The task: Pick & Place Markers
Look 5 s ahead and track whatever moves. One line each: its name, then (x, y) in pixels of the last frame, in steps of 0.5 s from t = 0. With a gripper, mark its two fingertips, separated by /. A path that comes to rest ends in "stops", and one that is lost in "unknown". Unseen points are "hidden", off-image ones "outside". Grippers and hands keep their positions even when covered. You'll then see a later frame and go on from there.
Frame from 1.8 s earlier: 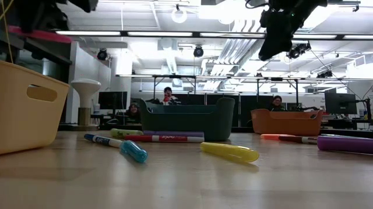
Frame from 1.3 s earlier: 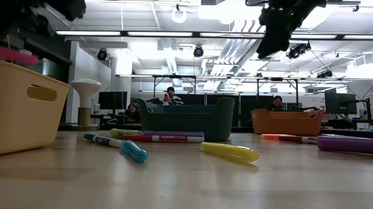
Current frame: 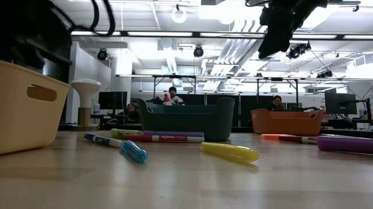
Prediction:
robot's left gripper: outside (57, 50)/(54, 43) (117, 75)/(120, 71) (121, 103)/(115, 101) (118, 118)/(114, 116) (112, 114)/(117, 113) (109, 115)/(119, 113) (114, 131)/(125, 129) (116, 135)/(126, 133) (114, 138)/(119, 137) (109, 135)/(113, 134)

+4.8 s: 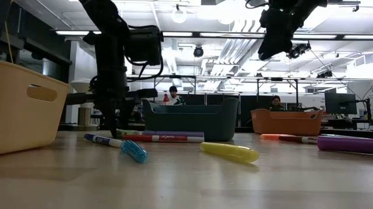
light green highlighter: (126, 134) (122, 126) (126, 102) (144, 59) (174, 44) (177, 39) (178, 39) (179, 39) (207, 55) (243, 75) (279, 94)
robot's left gripper: (115, 137)/(118, 136) (111, 130)/(114, 130) (123, 104)/(126, 103) (158, 57)/(160, 55) (175, 34)/(176, 33) (177, 31)/(179, 30) (179, 31)/(180, 29) (180, 30)/(181, 28) (178, 33)/(183, 25) (162, 18)/(168, 9) (157, 11)/(163, 3)
robot's right gripper: (258, 54)/(260, 59) (258, 54)/(260, 60) (258, 52)/(259, 58) (240, 33)/(237, 44) (212, 20)/(209, 32) (190, 29)/(188, 40) (177, 30)/(176, 42) (170, 35)/(170, 39) (172, 41)/(172, 44) (222, 72)/(223, 73) (282, 102)/(282, 102)

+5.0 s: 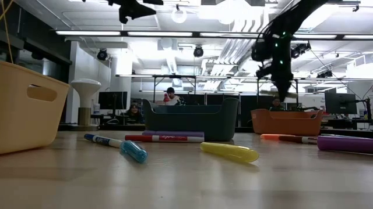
white marker with green cap: (347, 138) (347, 138) (347, 138) (347, 138) (347, 138) (347, 138) (347, 138) (347, 138) (347, 138) (347, 138) (340, 133)
robot's right gripper: (282, 102)/(282, 102) (294, 120)/(294, 119) (296, 121)/(295, 119) (287, 107)/(291, 105) (277, 92)/(287, 92) (278, 95)/(289, 95) (310, 112)/(326, 112) (332, 130)/(351, 129) (346, 144)/(364, 143) (352, 145)/(354, 145) (344, 139)/(346, 139)

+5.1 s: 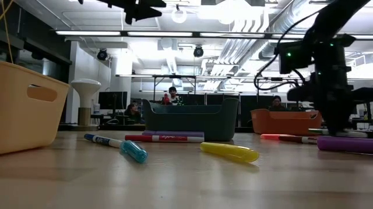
white marker with green cap: (338, 132) (282, 87) (230, 63) (204, 87) (201, 97) (200, 100) hidden hidden hidden hidden hidden
robot's left gripper: (162, 13)/(166, 5) (158, 9)/(162, 2) (157, 9)/(161, 1) (148, 5)/outside (148, 5)/outside (148, 5)/outside (148, 8)/(152, 1) (142, 10)/(147, 4) stops
robot's right gripper: (337, 134)/(338, 134) (281, 90)/(282, 90) (226, 61)/(226, 62) (207, 86)/(207, 87) (204, 99)/(204, 99) (203, 98)/(204, 100) (225, 84)/(229, 84) (273, 93)/(281, 93) (324, 108)/(337, 107) (341, 127)/(357, 126) (346, 139)/(363, 138)

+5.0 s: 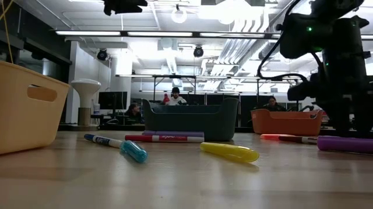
white marker with black cap: hidden hidden hidden (353, 136) (336, 124) (287, 93) (238, 71) (212, 81) (202, 103) hidden hidden
robot's right gripper: (346, 138)/(363, 138) (349, 149)/(361, 148) (361, 149)/(364, 149) (357, 140)/(359, 140) (343, 129)/(345, 129) (288, 95)/(289, 96) (238, 65)/(239, 65) (209, 83)/(209, 83) (202, 104)/(202, 105) (198, 115)/(198, 115) (194, 105)/(194, 107)

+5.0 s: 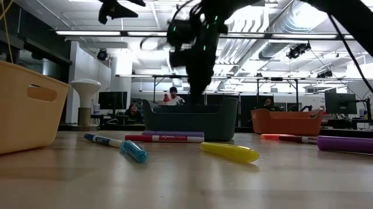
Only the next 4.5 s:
robot's left gripper: (139, 15)/(145, 6) (139, 21)/(145, 11) (138, 28)/(146, 19) (140, 27)/(147, 17) (145, 23)/(150, 12) (148, 17)/(151, 4) stops
robot's right gripper: (193, 101)/(193, 103) (202, 65)/(203, 67) (234, 83)/(236, 84) (260, 94)/(262, 96) (268, 99)/(271, 101) (286, 110)/(291, 111) (276, 121)/(285, 121) (282, 143)/(290, 142) (286, 146)/(287, 146) (286, 145)/(287, 145)

